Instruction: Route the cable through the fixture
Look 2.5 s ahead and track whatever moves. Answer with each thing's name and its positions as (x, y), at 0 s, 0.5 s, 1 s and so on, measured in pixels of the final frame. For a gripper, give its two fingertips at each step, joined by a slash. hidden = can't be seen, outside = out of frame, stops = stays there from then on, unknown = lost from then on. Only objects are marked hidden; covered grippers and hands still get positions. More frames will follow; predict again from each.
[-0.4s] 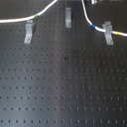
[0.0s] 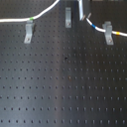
white cable with colored bands: (62, 17) (63, 18) (63, 18) (63, 20) (63, 20) (63, 21)
robot gripper: outside (66, 5)/(66, 3) (61, 5)/(61, 2) (62, 10)/(62, 7) (62, 12)/(62, 9) (61, 16)/(61, 13)

